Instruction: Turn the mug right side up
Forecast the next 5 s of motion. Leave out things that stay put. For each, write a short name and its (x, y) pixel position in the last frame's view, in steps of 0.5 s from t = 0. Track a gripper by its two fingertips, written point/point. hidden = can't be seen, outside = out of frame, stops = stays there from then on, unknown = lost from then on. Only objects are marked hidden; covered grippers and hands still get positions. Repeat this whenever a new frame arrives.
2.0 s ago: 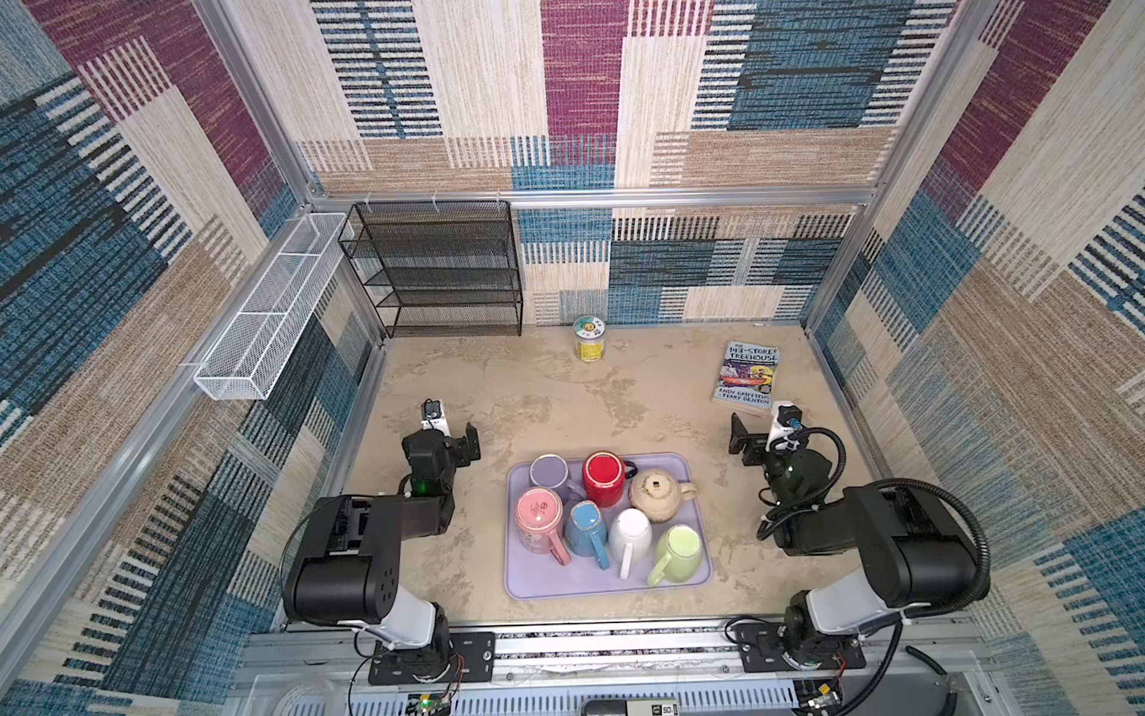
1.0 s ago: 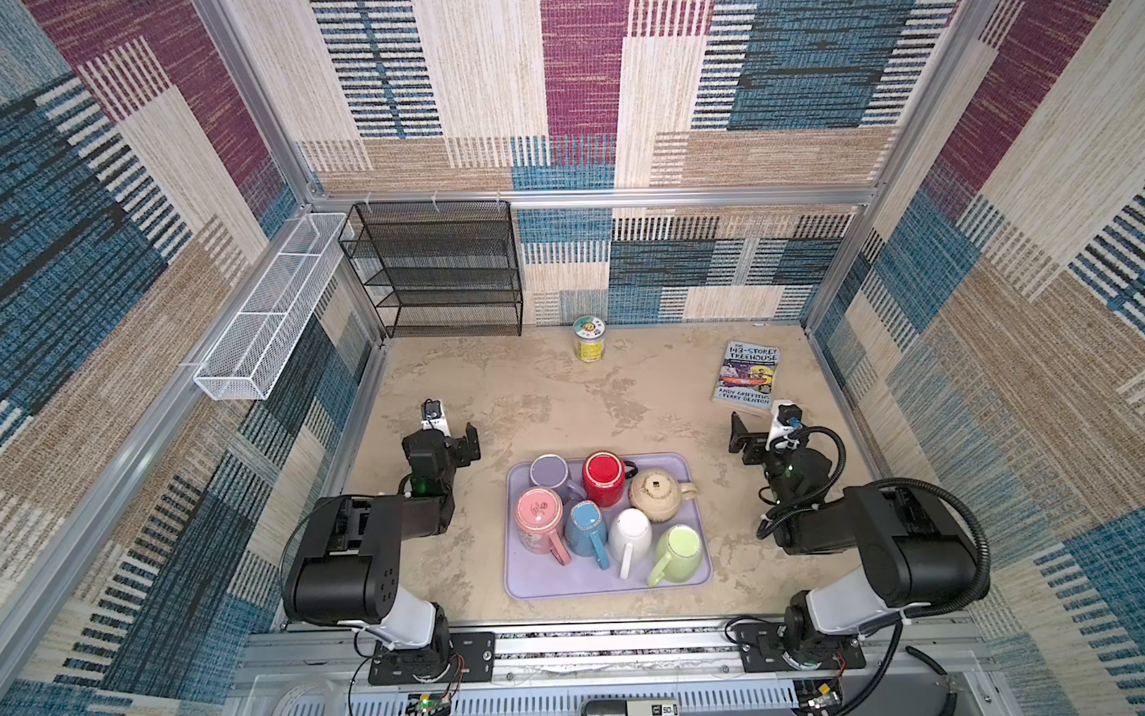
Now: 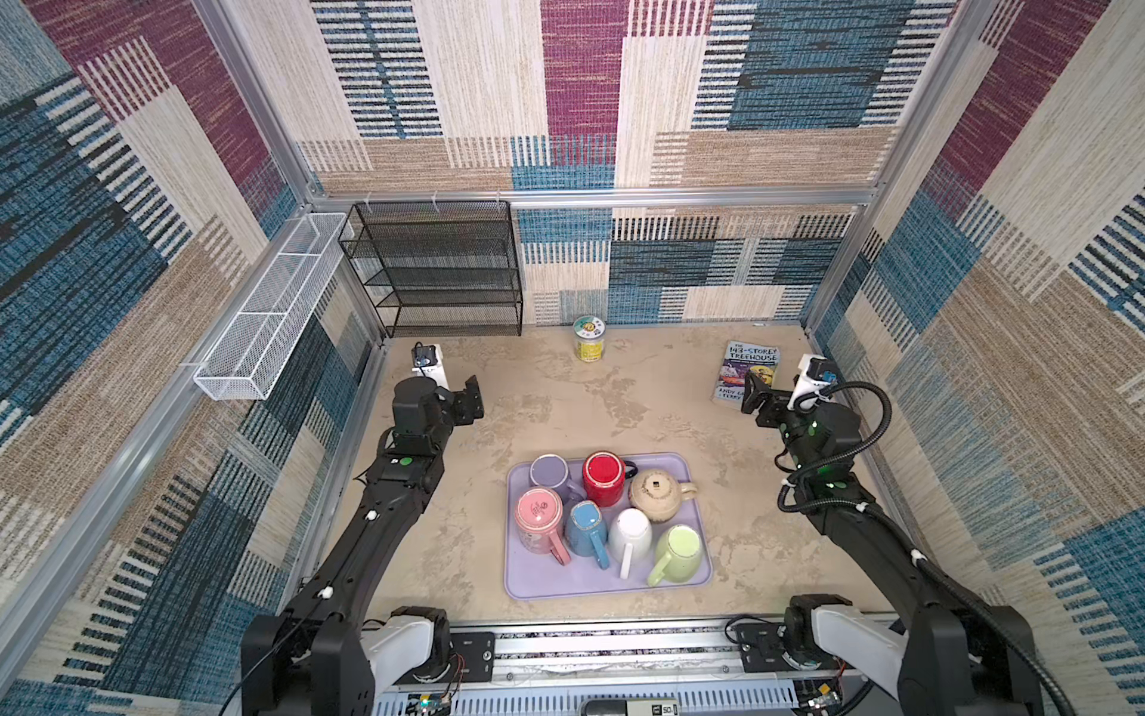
robot's left gripper: (430, 383)/(474, 379) (428, 429)/(477, 422) (437, 469)/(484, 461) (426, 476)/(471, 466) (423, 477)/(469, 468) (427, 477)/(473, 470) stops
robot's right gripper: (748, 373)/(794, 378) (686, 386)/(722, 377) (626, 480)/(658, 459) (583, 548)/(608, 525) (543, 554)/(565, 537) (538, 554)/(558, 540) (549, 544)/(571, 531) (546, 545)/(563, 533) (551, 542)/(560, 536) stops

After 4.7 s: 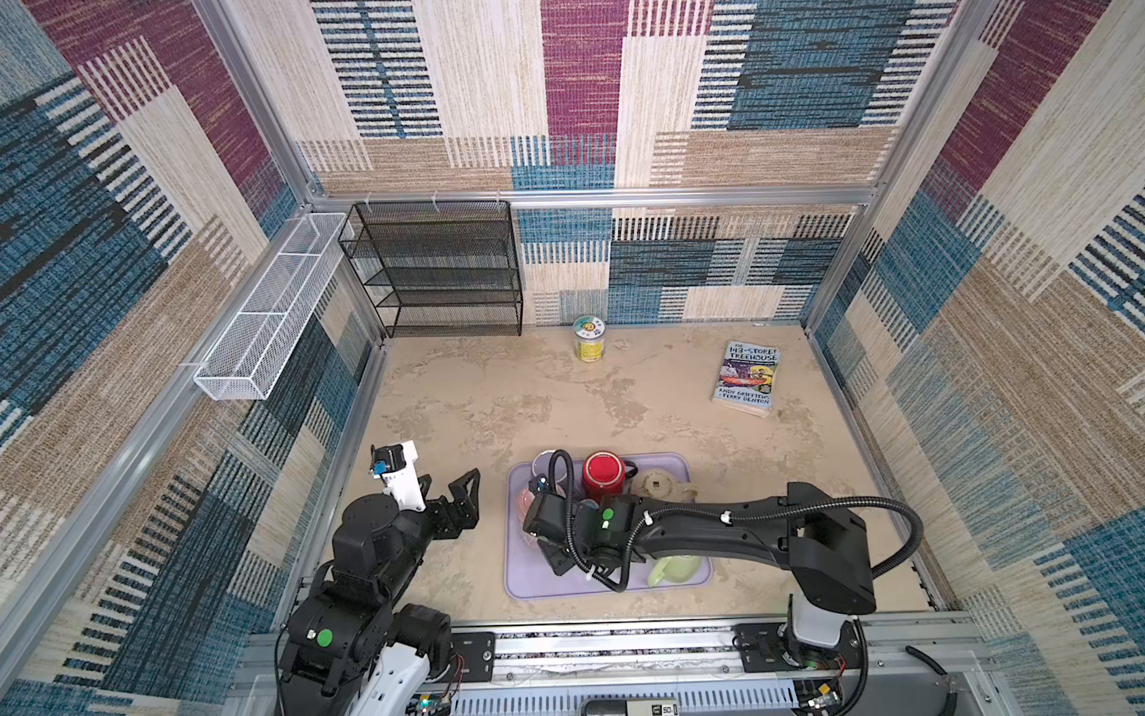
pink patterned mug: (544, 510) (542, 508) (587, 478) (640, 447) (660, 433) (650, 420) (638, 419) (633, 421) (635, 424) (639, 424) (629, 426)
robot's left gripper: (431, 477)/(478, 472) (433, 475)/(483, 470) (465, 457)/(511, 455) (516, 455)/(552, 455) (565, 470)/(593, 476) (590, 466)/(607, 476) (611, 458)/(622, 469) (622, 459)/(629, 466) stops
robot's right gripper: (552, 542)/(560, 537) (551, 540)/(558, 535) (587, 513)/(594, 509) (646, 479)/(651, 477) (662, 467)/(666, 465) (650, 453)/(652, 451) (640, 451)/(641, 449) (635, 457)/(635, 455) (635, 460)/(634, 458) (636, 461)/(635, 458) (635, 470)/(632, 461)

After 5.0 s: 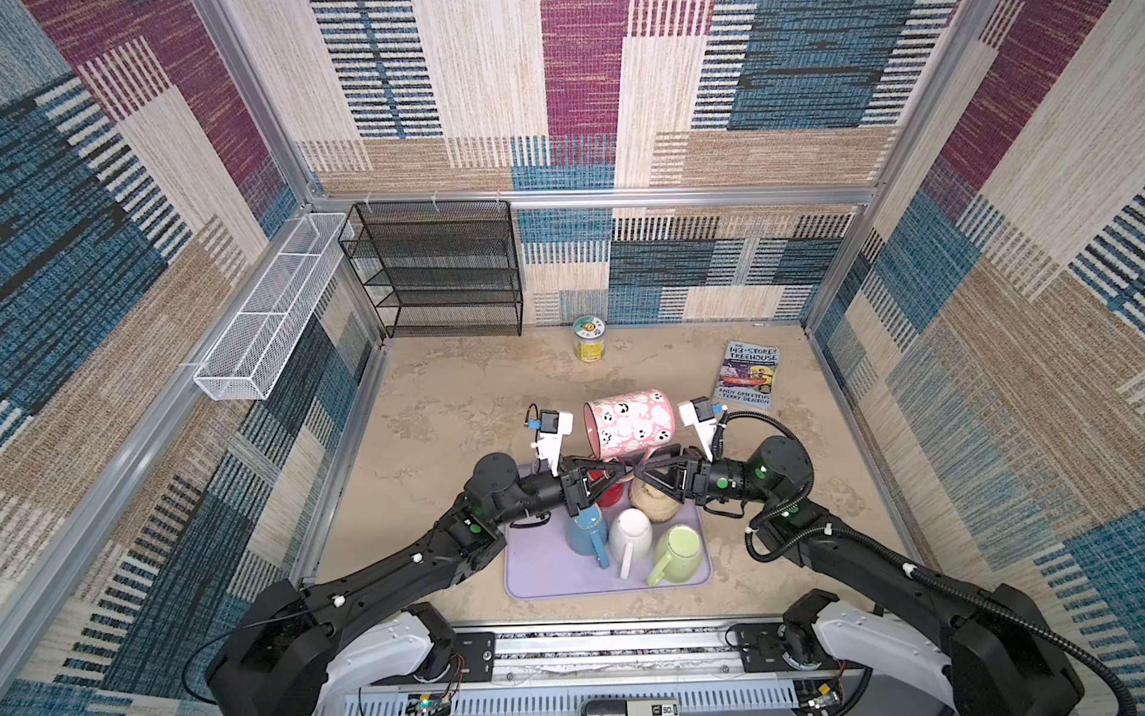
pink patterned mug: (628, 426) (589, 419) (537, 419) (500, 423) (476, 426) (455, 414) (442, 396) (436, 399) stops
robot's left gripper: (620, 465)/(624, 468) (586, 457)/(592, 460) (541, 456)/(548, 458) (494, 464)/(504, 465) (466, 464)/(478, 465) (446, 450)/(457, 449) (441, 433)/(451, 431) stops
robot's right gripper: (635, 471)/(633, 461) (634, 474)/(632, 463) (626, 464)/(634, 453) (606, 474)/(624, 452) (616, 476)/(639, 453) stops

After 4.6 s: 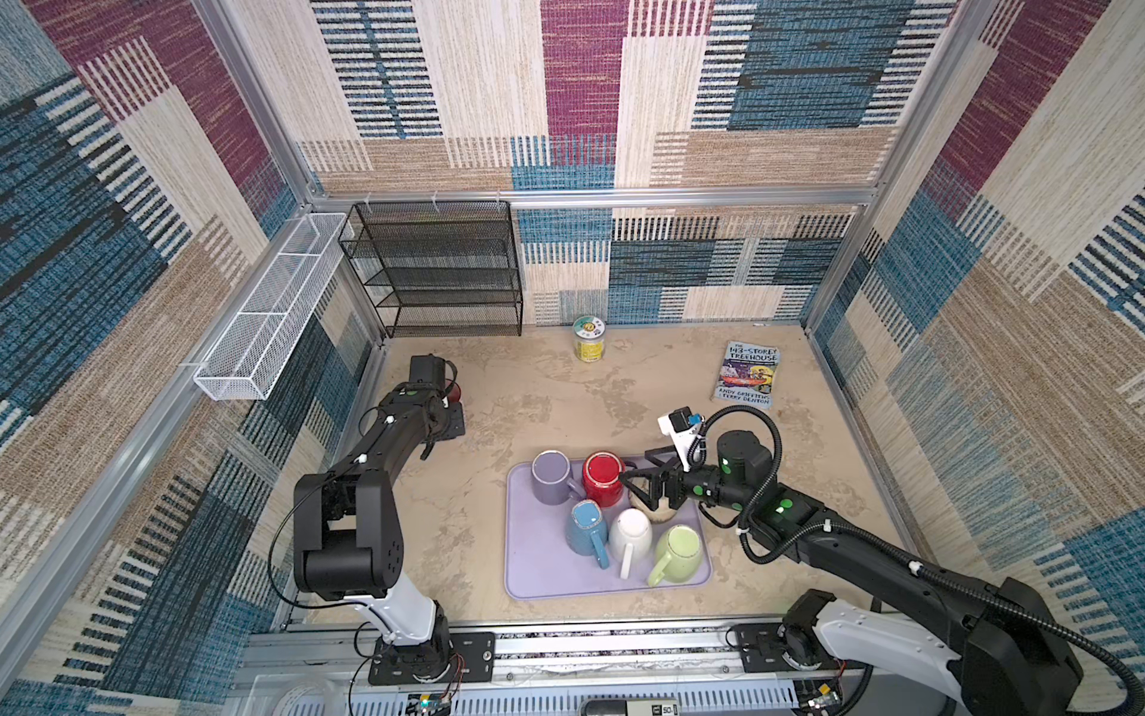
blue flowered mug: (587, 530) (587, 530) (587, 530) (587, 530) (587, 530) (586, 530) (580, 527) (578, 524) (580, 521) (585, 502) (606, 466)
robot's left gripper: (440, 429)/(449, 428) (432, 427)/(449, 425) (410, 419)/(449, 410) (412, 432)/(460, 422) (443, 456)/(489, 451) (451, 456)/(495, 453) (455, 456)/(498, 454) (456, 456)/(498, 455) (456, 458)/(498, 456) (460, 455)/(501, 456) (498, 455)/(527, 462)
robot's right gripper: (619, 477)/(644, 456) (620, 476)/(645, 455) (616, 473)/(641, 452) (591, 510)/(617, 491) (585, 537)/(607, 523) (587, 544)/(604, 533) (585, 547)/(599, 539) (588, 542)/(592, 539) (591, 540)/(597, 536) (587, 530)/(593, 526) (609, 493)/(615, 490)

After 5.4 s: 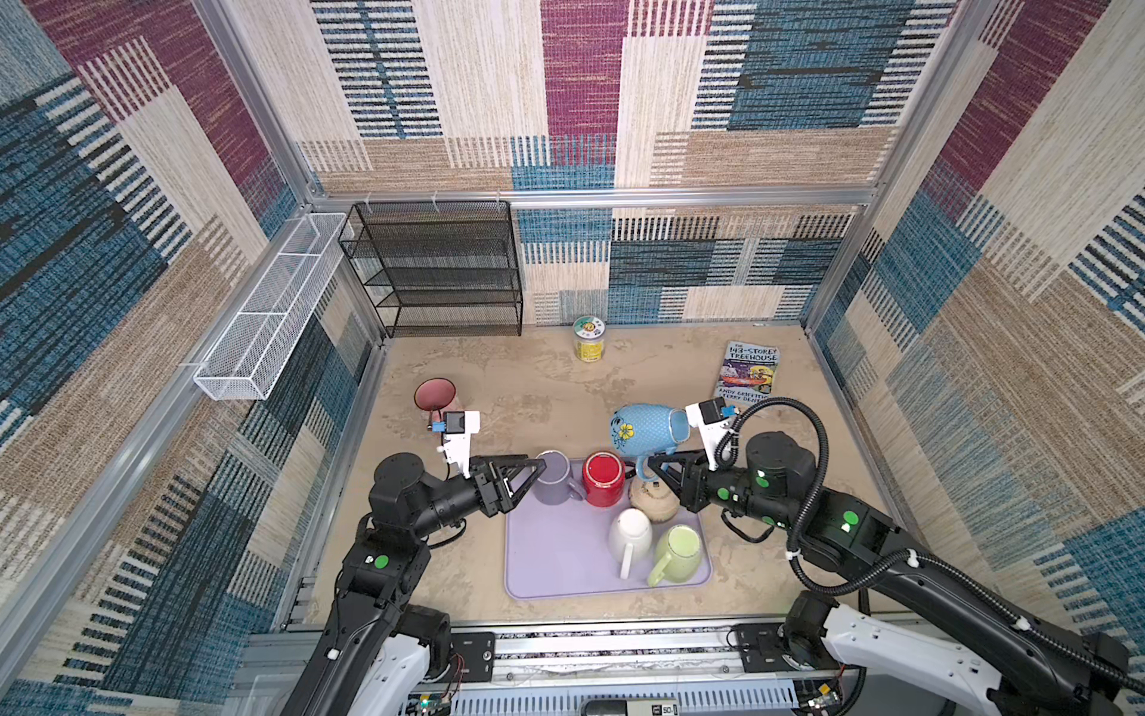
blue flowered mug: (648, 431) (646, 421) (630, 401) (619, 397) (615, 397) (612, 396) (595, 398) (565, 403) (537, 407) (520, 407) (507, 400)
robot's left gripper: (527, 458)/(544, 464) (563, 460)/(573, 466) (588, 441)/(594, 446) (608, 429)/(613, 434) (615, 430)/(618, 434) (615, 430)/(617, 432) (597, 433)/(599, 436) (567, 438)/(572, 439) (534, 441)/(541, 442) (512, 439)/(520, 440) (502, 432)/(510, 433)
robot's right gripper: (648, 462)/(653, 459) (648, 451)/(651, 448) (636, 430)/(636, 427) (626, 427)/(626, 424) (623, 428)/(622, 425) (618, 426)/(617, 423) (615, 446)/(613, 431) (615, 449)/(616, 432) (626, 463)/(633, 434) (624, 456)/(644, 436) (628, 460)/(655, 445)

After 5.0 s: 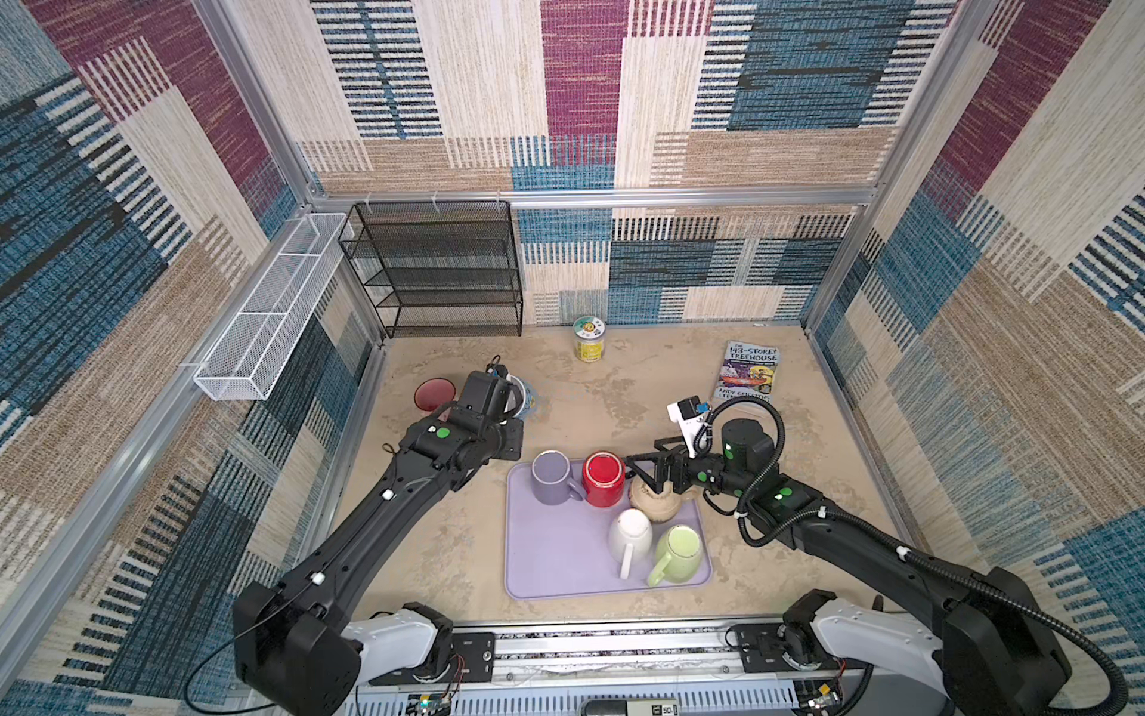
blue flowered mug: (508, 401) (496, 393) (489, 394) (483, 401) stops
robot's left gripper: (502, 432)/(510, 433) (492, 427)/(499, 428) (483, 420)/(490, 421) (478, 428)/(485, 428) (472, 429)/(479, 429) (467, 429)/(479, 429) (463, 421)/(485, 421) (469, 410)/(510, 409) (486, 436)/(530, 440) (479, 464)/(522, 469) (472, 467)/(513, 472)
robot's right gripper: (627, 460)/(654, 445) (636, 453)/(667, 443) (639, 449)/(671, 441) (637, 452)/(668, 443) (635, 454)/(666, 446) (634, 455)/(666, 446) (635, 453)/(666, 444) (632, 451)/(661, 439) (600, 472)/(629, 453) (569, 488)/(596, 466) (559, 491)/(581, 471)

